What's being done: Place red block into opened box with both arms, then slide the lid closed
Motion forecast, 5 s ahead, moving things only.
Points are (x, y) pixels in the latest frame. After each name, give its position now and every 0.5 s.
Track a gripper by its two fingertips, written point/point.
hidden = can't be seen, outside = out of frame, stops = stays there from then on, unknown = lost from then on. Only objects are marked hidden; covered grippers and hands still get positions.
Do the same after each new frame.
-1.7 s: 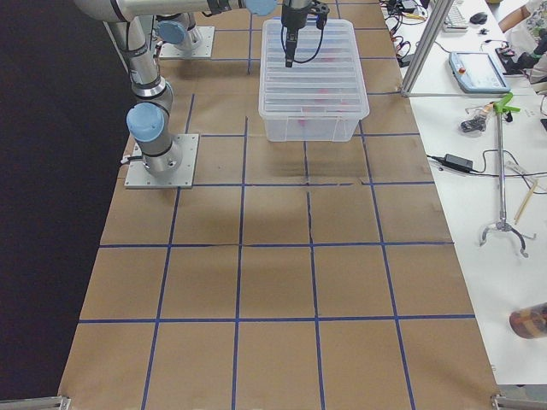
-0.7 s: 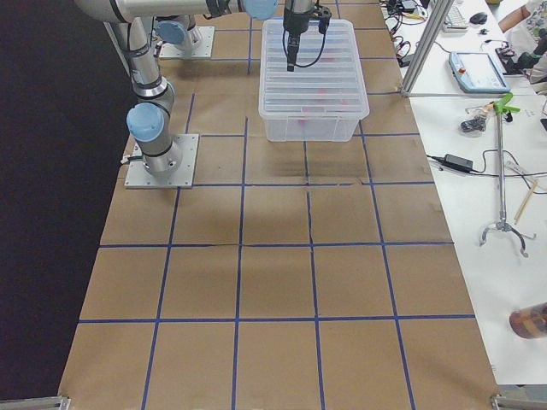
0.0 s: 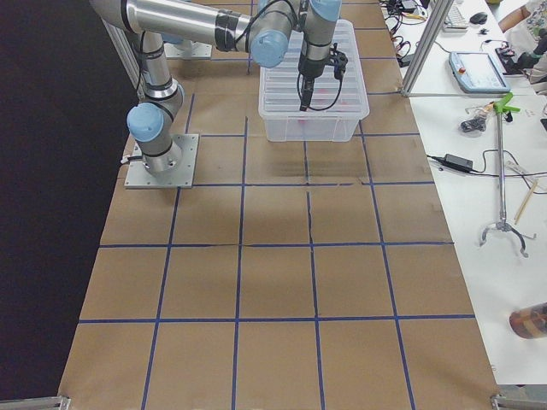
clear ribbed plastic lid: (311, 67) (311, 67) (312, 71) (313, 80) (314, 90) (314, 99) (313, 107) stops
robot's left gripper: outside outside outside outside outside outside (301, 2)/(283, 3) (301, 22)/(284, 21) (300, 34)/(285, 32) (299, 34)/(289, 33) (298, 17)/(291, 17)
robot's right gripper: (304, 91)/(303, 110) (301, 110)/(300, 129) (299, 117)/(299, 135) (301, 129)/(302, 148) (303, 144)/(304, 163) (300, 158)/(300, 179) (297, 167)/(296, 188) (299, 147)/(296, 168) (302, 90)/(296, 108) (295, 52)/(288, 68) (291, 47)/(285, 63)

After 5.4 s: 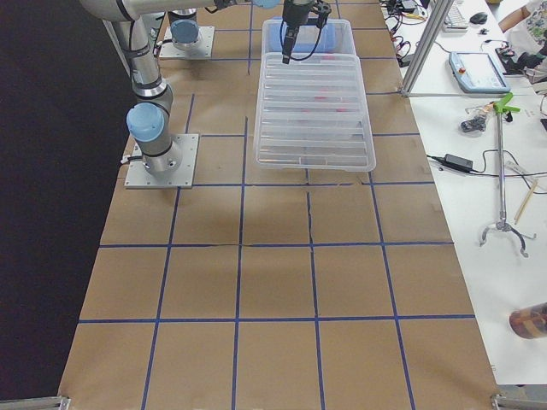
robot's left gripper: (300, 1)/(294, 0) (307, 11)/(300, 11) (312, 41)/(305, 41) (305, 61)/(298, 61) (306, 61)/(295, 61) (311, 33)/(292, 30) (308, 3)/(289, 1) outside outside outside outside
robot's right gripper: (291, 48)/(286, 63) (291, 49)/(286, 65) (291, 50)/(286, 65) (291, 50)/(286, 66) (292, 50)/(287, 66) (295, 54)/(290, 70) (301, 83)/(298, 103) (308, 134)/(306, 156) (313, 177)/(311, 201) (307, 182)/(305, 205) (300, 165)/(297, 186)

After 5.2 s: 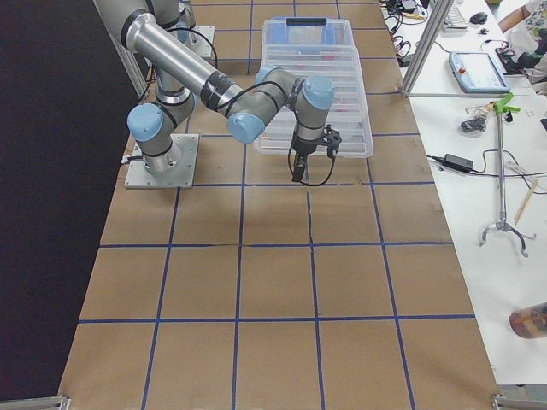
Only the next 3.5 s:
clear ribbed plastic lid: (312, 100) (312, 92) (313, 83) (313, 76) (312, 71) stops
robot's right gripper: (299, 160)/(295, 181) (301, 150)/(297, 170) (304, 139)/(299, 158) (304, 128)/(299, 146) (304, 123)/(298, 141) (308, 116)/(303, 133) (313, 72)/(308, 88) (300, 45)/(296, 61)

